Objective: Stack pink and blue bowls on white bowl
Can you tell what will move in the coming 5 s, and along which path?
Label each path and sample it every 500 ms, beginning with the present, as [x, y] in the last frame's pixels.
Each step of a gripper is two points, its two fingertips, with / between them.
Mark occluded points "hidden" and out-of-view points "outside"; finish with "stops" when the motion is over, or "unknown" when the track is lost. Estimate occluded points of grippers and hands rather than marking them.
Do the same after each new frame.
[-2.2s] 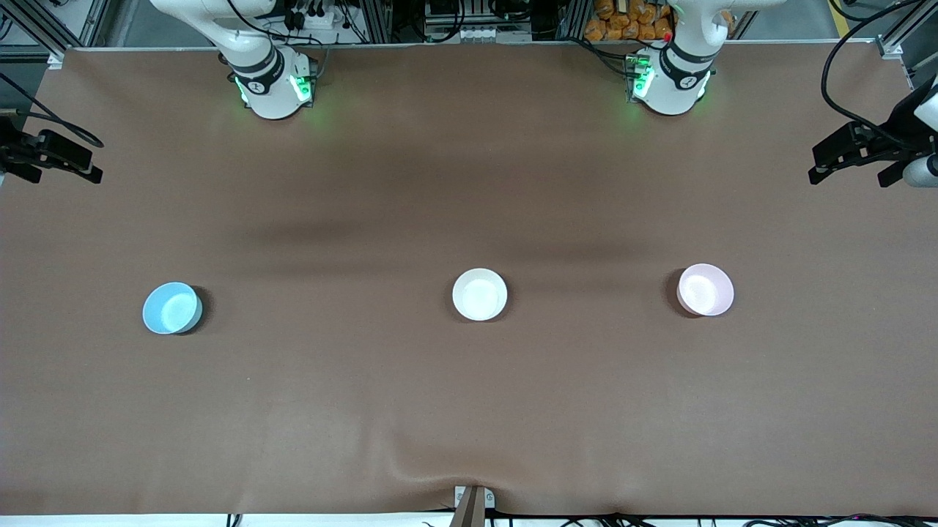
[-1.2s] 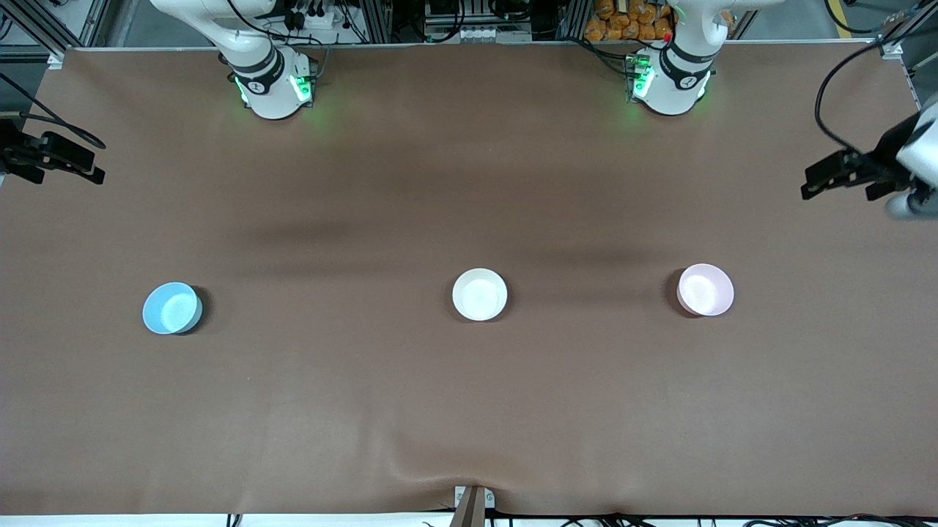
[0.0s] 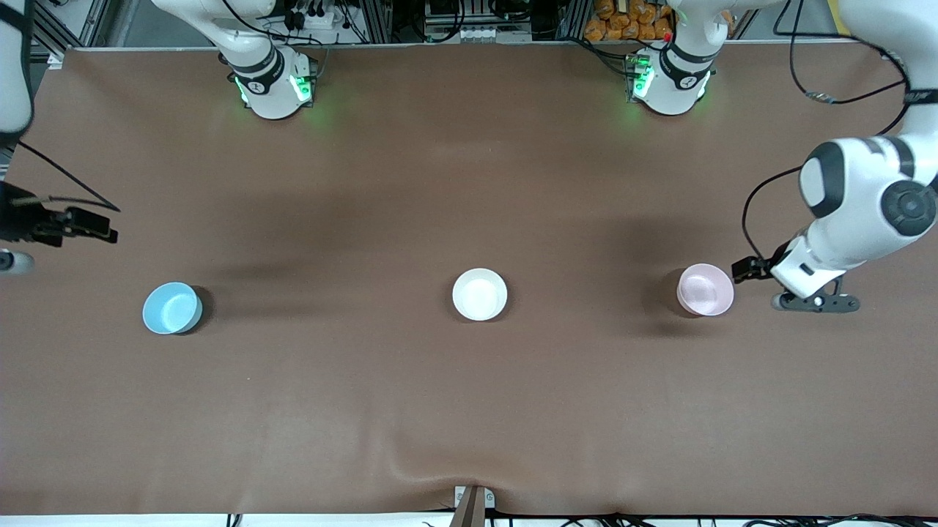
pink bowl: [705, 290] [705, 290] [705, 290] [680, 292] [655, 294] [583, 294] [501, 294] [474, 291] stops
blue bowl: [173, 307] [173, 307] [173, 307] [173, 307] [173, 307] [173, 307] [173, 307] [173, 300] [164, 293] [185, 285] [226, 280]
robot's left gripper: [737, 281]/[781, 282] [713, 296]/[753, 298] [720, 294]/[746, 296] [719, 296]/[720, 296] [687, 296]/[688, 296] [604, 292]/[606, 292] [528, 294]/[529, 294] [499, 290]/[500, 290] stops
robot's right gripper: [64, 243]/[115, 239] [100, 278]/[145, 275] [94, 305]/[136, 298] [110, 311]/[149, 304] [123, 312]/[161, 306] [134, 306]/[167, 303] [150, 305]/[160, 304] [154, 304]/[155, 303] [144, 298]/[145, 297] [164, 290]/[165, 289] [205, 284]/[206, 284]

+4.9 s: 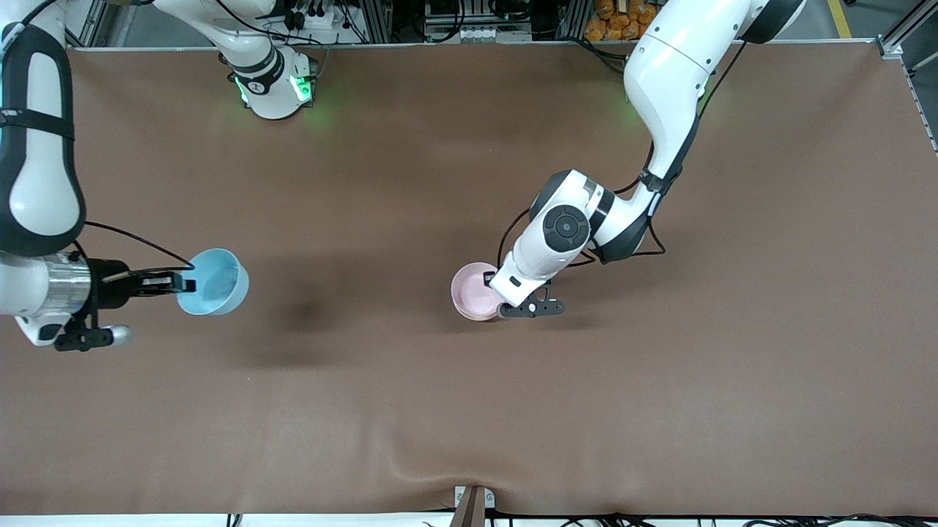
blue bowl: [213, 281] [262, 278] [343, 275] [422, 285] [462, 288] [477, 286] stops
robot's left gripper: [502, 289]/[503, 289] [492, 290]/[514, 288] [527, 305]/[568, 300] [611, 321]/[656, 314] [696, 316]/[746, 312] [756, 234]/[814, 231] [774, 144]/[838, 142] [791, 162]/[855, 161] [788, 164]/[851, 163] stops
robot's right gripper: [193, 286]/[194, 285] [242, 278]/[243, 278] [329, 275]/[331, 275] [400, 283]/[401, 283] [442, 284]/[443, 284] [454, 280]/[455, 280] [464, 279]/[465, 279] [438, 282]/[464, 289] [316, 302]/[355, 306] [172, 274]/[216, 277] [65, 227]/[116, 229]

